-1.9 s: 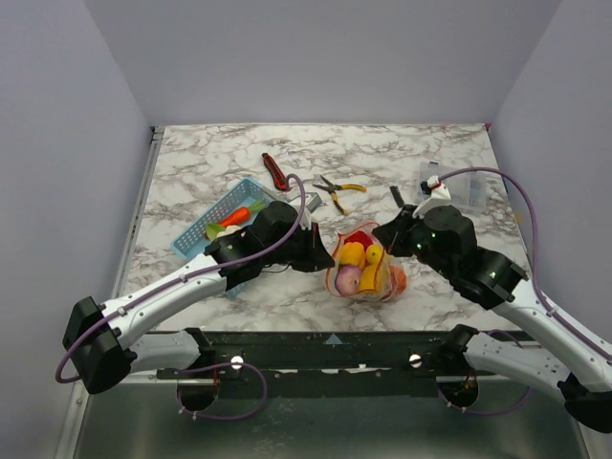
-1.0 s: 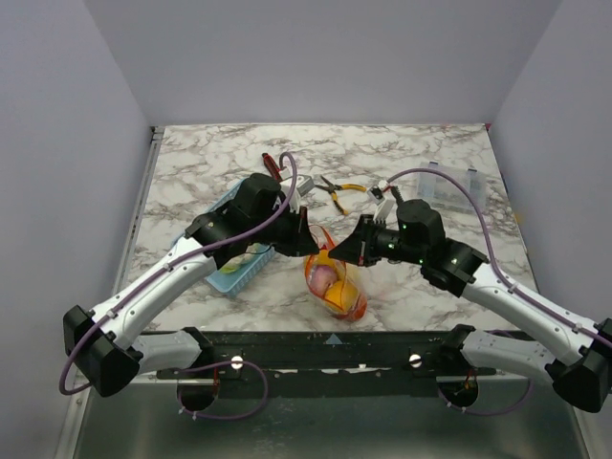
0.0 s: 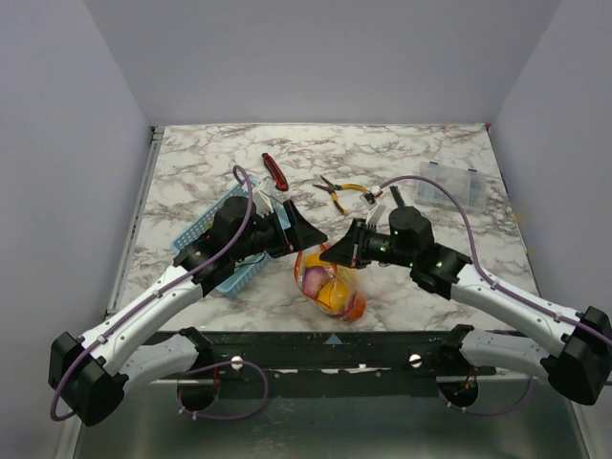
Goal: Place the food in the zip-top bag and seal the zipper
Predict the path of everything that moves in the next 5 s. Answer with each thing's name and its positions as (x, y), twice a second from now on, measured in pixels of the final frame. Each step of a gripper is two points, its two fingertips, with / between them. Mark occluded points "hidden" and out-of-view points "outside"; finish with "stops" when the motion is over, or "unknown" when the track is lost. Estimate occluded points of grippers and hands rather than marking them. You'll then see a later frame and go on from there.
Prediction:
clear zip-top bag of toy food with orange zipper: (330, 283) (329, 277) (321, 277) (310, 282) (309, 285) (313, 288) (318, 290) (320, 289) (313, 285) (305, 280) (312, 282)
robot's left gripper: (305, 243)/(327, 237) (315, 232)/(316, 232) (319, 230)/(319, 230) (322, 251)/(323, 251) (326, 257)/(326, 257) (327, 260)/(327, 261) (282, 261)/(300, 286) (277, 255)/(297, 278) (286, 245)/(286, 245) (294, 271)/(294, 271) (294, 230)/(314, 261)
robot's right gripper: (321, 256)/(321, 256) (318, 260)/(318, 260) (324, 241)/(340, 229) (336, 255)/(344, 236) (344, 257)/(340, 240) (340, 249)/(340, 249) (345, 246)/(345, 246) (345, 248)/(345, 248) (348, 231)/(348, 231) (349, 255)/(349, 254) (349, 246)/(349, 246)

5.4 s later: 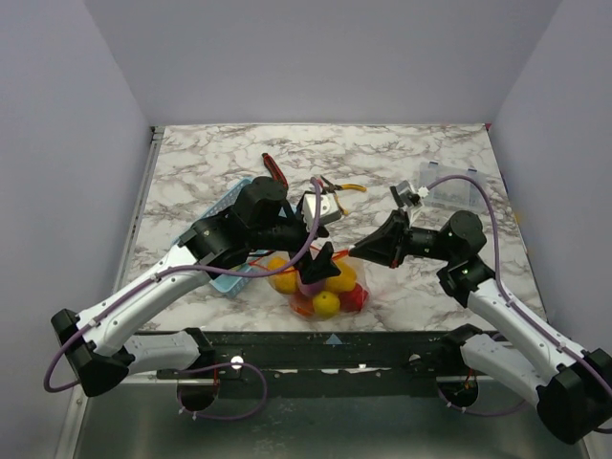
robot's left gripper: (330, 236)/(341, 272) (340, 254)/(342, 263) (338, 260)/(339, 260) (339, 252)/(343, 268) (352, 245)/(356, 260) (358, 251)/(360, 258) (348, 241)/(352, 253) (352, 249)/(353, 252) (350, 252)/(351, 254) (350, 252)/(350, 254) (331, 251)/(331, 253)
robot's right gripper: (350, 249)/(350, 249) (351, 252)/(351, 251) (353, 252)/(354, 244) (352, 249)/(352, 249) (353, 251)/(353, 251) (353, 252)/(353, 252) (353, 254)/(353, 254) (353, 255)/(353, 255) (350, 261)/(349, 256) (339, 262)/(339, 262) (349, 252)/(349, 251)

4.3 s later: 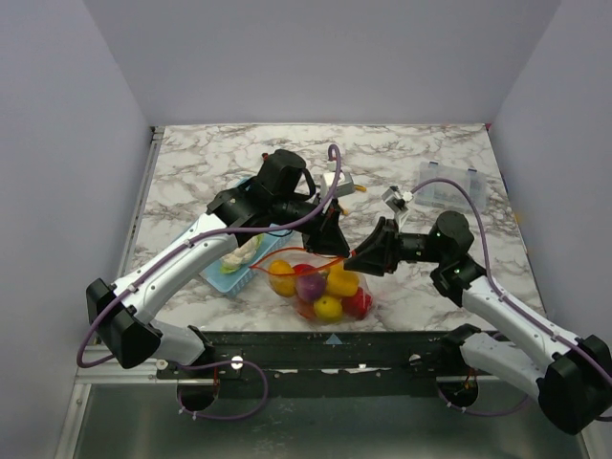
robot's left gripper: (350, 252)/(351, 253) (336, 250)/(336, 252) (333, 251)/(333, 253) (337, 249)/(337, 250) (335, 242)/(341, 256) (327, 259)/(332, 275) (327, 259)/(330, 268) (329, 263)/(329, 264) (330, 269)/(330, 269) stops
robot's right gripper: (344, 266)/(343, 261) (347, 256)/(347, 256) (344, 252)/(346, 245) (338, 263)/(338, 259) (339, 265)/(339, 265) (340, 266)/(340, 266) (340, 265)/(340, 265) (340, 250)/(341, 243) (339, 245)/(340, 240) (338, 258)/(338, 251) (337, 260)/(337, 258)

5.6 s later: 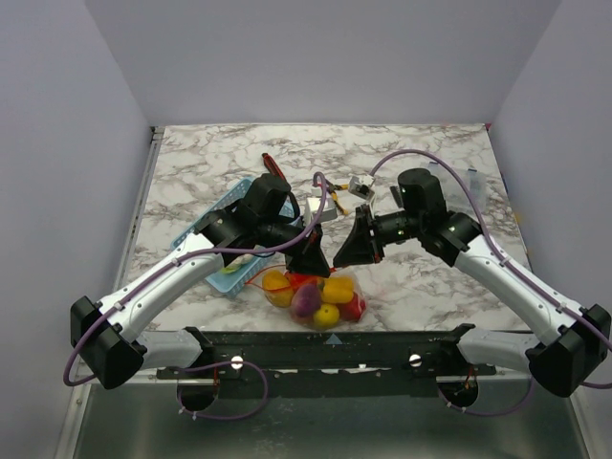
robot's left gripper: (331, 274)/(331, 274) (329, 274)/(329, 274) (331, 270)/(331, 270) (330, 271)/(330, 271) (330, 271)/(330, 272) (329, 272)/(329, 273) (328, 272)/(328, 272) (328, 271)/(328, 271) (329, 269)/(329, 269) (334, 256)/(336, 268) (340, 262)/(341, 266)
robot's right gripper: (333, 263)/(333, 262) (324, 264)/(324, 263) (328, 266)/(333, 259) (335, 264)/(337, 261) (337, 265)/(338, 262) (338, 255)/(343, 252) (338, 253)/(341, 252) (339, 264)/(339, 261) stops

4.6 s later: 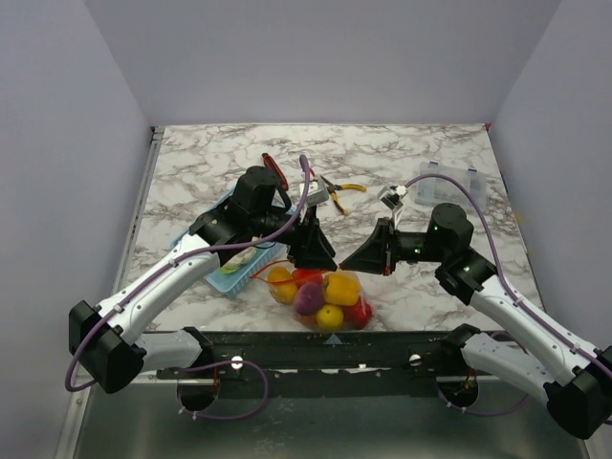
clear zip-top bag of toy food with orange zipper: (319, 296) (318, 295) (316, 292) (310, 289) (307, 286) (311, 252) (325, 248) (336, 251) (338, 252) stops
robot's left gripper: (336, 255)/(338, 267) (341, 263)/(341, 266) (332, 262)/(332, 263) (309, 266)/(310, 268) (296, 272)/(297, 274) (313, 233)/(315, 234) (329, 222)/(331, 223) (342, 229)/(343, 230) (344, 231)/(346, 232) (346, 231)/(347, 232) (348, 234)/(350, 235)
robot's right gripper: (342, 265)/(342, 265) (341, 262)/(341, 262) (344, 254)/(344, 254) (349, 242)/(349, 242) (360, 228)/(360, 228) (357, 211)/(370, 217) (355, 199)/(371, 207) (357, 204)/(376, 211) (353, 200)/(373, 208) (354, 205)/(367, 212) (365, 207)/(365, 208)

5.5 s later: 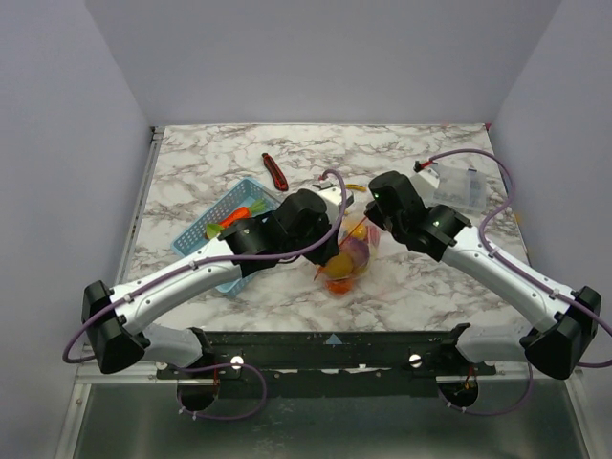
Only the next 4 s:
clear zip-top bag of toy food with orange zipper: (347, 251) (348, 250) (354, 229) (419, 241) (415, 259) (389, 270) (381, 265) stops
robot's left gripper: (337, 251)/(339, 252) (321, 268)/(322, 269) (303, 265)/(318, 277) (287, 238)/(306, 253) (285, 236)/(305, 250) (264, 229)/(287, 243) (220, 216)/(248, 226) (163, 210)/(194, 220) unknown
robot's right gripper: (372, 204)/(372, 204) (372, 203)/(372, 203) (367, 189)/(368, 189) (442, 197)/(443, 197) (393, 218)/(394, 218) (340, 226)/(363, 225) (371, 196)/(404, 195) (452, 198)/(482, 196) unknown

